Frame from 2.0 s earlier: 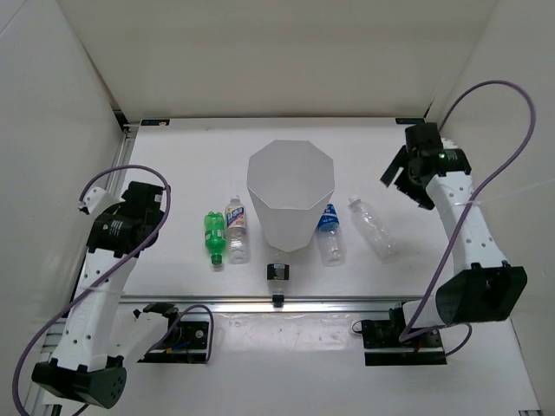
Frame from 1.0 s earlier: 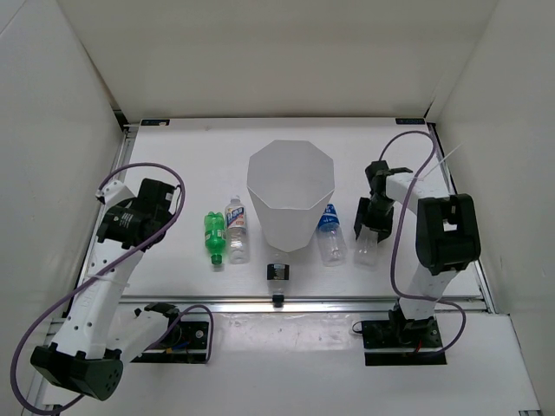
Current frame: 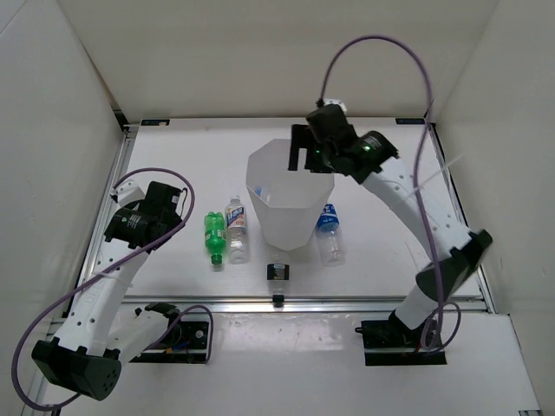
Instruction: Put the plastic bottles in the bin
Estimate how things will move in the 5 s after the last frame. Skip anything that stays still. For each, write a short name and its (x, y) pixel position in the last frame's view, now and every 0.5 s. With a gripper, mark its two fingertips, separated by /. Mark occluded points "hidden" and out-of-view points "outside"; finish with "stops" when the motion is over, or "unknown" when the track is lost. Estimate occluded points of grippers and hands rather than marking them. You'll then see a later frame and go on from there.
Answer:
clear unlabeled bottle: (271, 203) (314, 224) hidden hidden hidden hidden hidden hidden hidden hidden hidden
blue-label bottle: (330, 232) (343, 231) (345, 227) (361, 223) (355, 112) (285, 198) (280, 201) stops
green bottle: (214, 237) (214, 237) (214, 237) (214, 237) (214, 237) (214, 237) (214, 237) (216, 220) (231, 140) (309, 180) (298, 186)
clear bottle with blue and orange label: (237, 230) (237, 230) (237, 230) (237, 230) (237, 230) (238, 230) (247, 230) stops
white octagonal bin: (290, 193) (311, 196) (302, 194) stops
robot's left gripper: (140, 247)/(168, 227) (141, 249)/(169, 229) (142, 252)/(171, 233) (142, 252)/(170, 234) (149, 242)/(177, 223) (177, 229)/(205, 218) (202, 231)/(225, 225) (202, 223)/(217, 218) (199, 128)/(216, 118) (282, 143)/(318, 144) (187, 195)/(214, 178)
robot's right gripper: (293, 161)/(327, 163) (360, 200)/(384, 218) (339, 214)/(364, 227) (349, 221)/(367, 227) (332, 104)/(356, 110) (307, 159)/(342, 157) (331, 154)/(368, 154) (352, 155)/(389, 158) (350, 163)/(386, 166) (361, 167)/(396, 174) (374, 172)/(410, 180)

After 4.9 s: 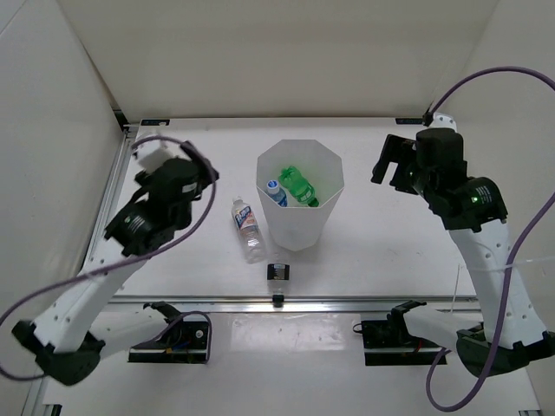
blue-label bottle: (279, 200) (279, 200) (279, 200) (279, 200) (279, 200) (279, 200) (279, 200) (279, 200) (272, 190) (270, 183) (271, 180)
green bottle: (298, 186) (298, 186) (298, 186) (298, 186) (298, 186) (297, 187) (296, 187) (296, 187) (290, 180) (289, 175) (290, 173)
clear bottle with blue and orange label: (248, 230) (248, 230) (246, 226) (219, 188) (224, 105) (293, 158) (311, 176) (310, 177) (304, 171) (303, 168) (304, 166)
white octagonal bin: (299, 194) (299, 194) (299, 194) (299, 194) (299, 194) (299, 194) (299, 194) (299, 194) (290, 186) (287, 180) (287, 179)
robot's left gripper: (181, 178)/(211, 161) (213, 212)/(238, 199) (231, 213)/(254, 204) (213, 212)/(230, 203) (197, 76)/(220, 67) (282, 126)/(312, 129) (133, 136)/(166, 120) (171, 211)/(201, 196) (172, 237)/(200, 221) (169, 243)/(197, 228) (160, 250)/(188, 233)
robot's right gripper: (375, 169)/(411, 177) (363, 180)/(398, 187) (362, 183)/(396, 190) (359, 184)/(393, 191) (356, 183)/(389, 190) (363, 180)/(396, 189) (347, 225)/(374, 231) (318, 278)/(344, 276) (279, 285)/(307, 274) (259, 278)/(287, 270) (266, 282)/(285, 276)

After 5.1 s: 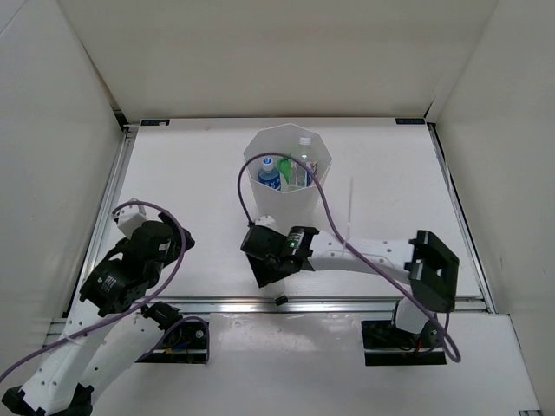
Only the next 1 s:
small black-label bottle: (272, 277) (276, 233) (280, 189)
robot's left gripper: (159, 249)/(187, 232) (165, 241)/(192, 222) (164, 240)/(191, 221)
robot's right gripper: (259, 280)/(278, 272) (275, 130)/(298, 128) (278, 150)/(309, 149)

